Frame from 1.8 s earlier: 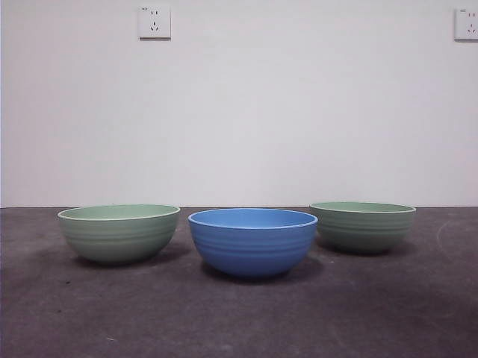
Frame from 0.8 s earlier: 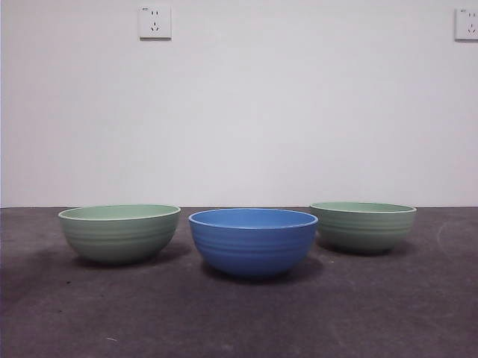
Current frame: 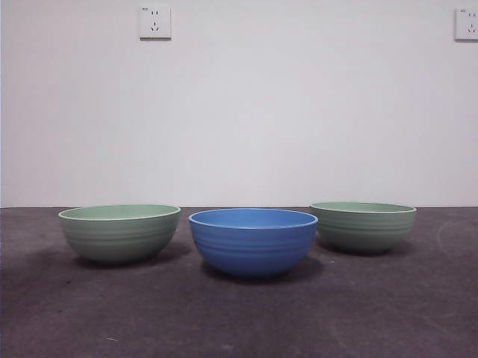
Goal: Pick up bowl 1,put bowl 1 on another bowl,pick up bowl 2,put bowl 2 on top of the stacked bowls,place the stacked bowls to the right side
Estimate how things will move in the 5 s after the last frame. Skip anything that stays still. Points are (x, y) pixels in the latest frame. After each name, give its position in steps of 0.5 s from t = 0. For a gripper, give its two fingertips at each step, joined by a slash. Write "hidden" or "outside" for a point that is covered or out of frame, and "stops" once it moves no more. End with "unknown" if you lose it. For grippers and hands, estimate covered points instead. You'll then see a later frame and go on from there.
green bowl: (363, 227) (363, 227) (363, 227) (363, 227) (363, 227) (363, 227) (362, 217) (342, 159) (269, 190) (259, 212) (252, 227)
right gripper: outside outside (381, 5)/(448, 17) (385, 115)/(460, 141) (386, 167)/(449, 185) (392, 209)/(436, 219) (405, 206)/(420, 213) (386, 151)/(395, 153) (313, 173)/(327, 175) (293, 191)/(320, 197) (293, 150)/(331, 162)

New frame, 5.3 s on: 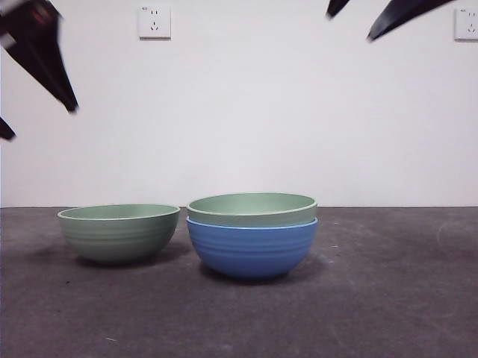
green bowl: (119, 234) (119, 234) (119, 234) (114, 231) (185, 134) (241, 163) (250, 207) (252, 212) stops
left gripper: (13, 138)/(74, 111) (40, 215)/(103, 207) (47, 228)/(90, 221) (62, 222)/(73, 223) (133, 129)/(142, 129) (188, 154)/(198, 155) (185, 165)/(207, 163) (168, 124)/(210, 113) outside outside outside
right gripper: (329, 17)/(370, 39) outside outside outside outside outside outside (356, 18)/(400, 43) (280, 182)/(351, 201) (276, 214)/(338, 236) (294, 219)/(318, 232)

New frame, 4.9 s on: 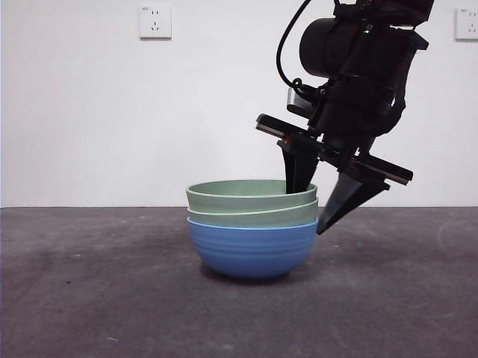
green bowl: (252, 227) (253, 226) (342, 189) (363, 213) stops
green bowl: (252, 213) (253, 210) (342, 175) (363, 200) (361, 204) stops
blue bowl: (253, 243) (252, 243) (341, 204) (363, 228) stops
right gripper: (293, 219)/(319, 233) (299, 216)/(316, 225) (380, 186)/(396, 191) (400, 211)/(419, 220) (399, 192)/(432, 207) (415, 119)/(455, 133) outside outside outside outside outside

